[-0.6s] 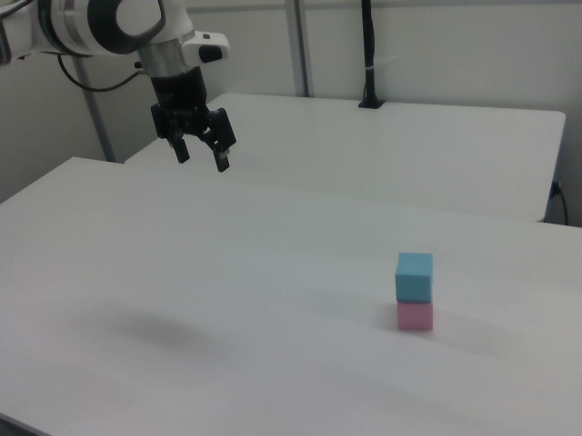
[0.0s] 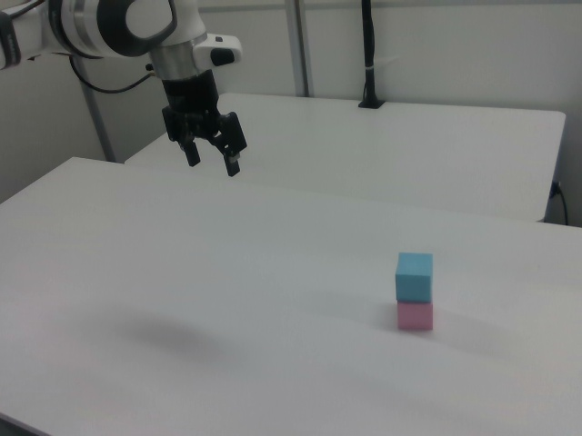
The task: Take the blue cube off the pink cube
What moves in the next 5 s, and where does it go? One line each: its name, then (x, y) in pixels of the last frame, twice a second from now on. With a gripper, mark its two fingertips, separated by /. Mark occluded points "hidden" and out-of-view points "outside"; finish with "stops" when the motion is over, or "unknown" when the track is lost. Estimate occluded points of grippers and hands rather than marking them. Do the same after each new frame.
blue cube: (414, 278) (414, 278) (414, 278) (414, 278) (414, 278) (414, 277) (401, 273) (320, 253) (239, 233) (183, 224) (166, 230)
gripper: (234, 174)/(198, 165) (234, 174)/(197, 165) (286, 187)/(243, 182) (399, 234)/(350, 233) (434, 271)/(386, 270) (441, 277)/(393, 275) (431, 274)/(401, 272) (364, 237)/(340, 236) (261, 227)/(241, 225) (174, 223)/(156, 222) (158, 232)/(135, 234)

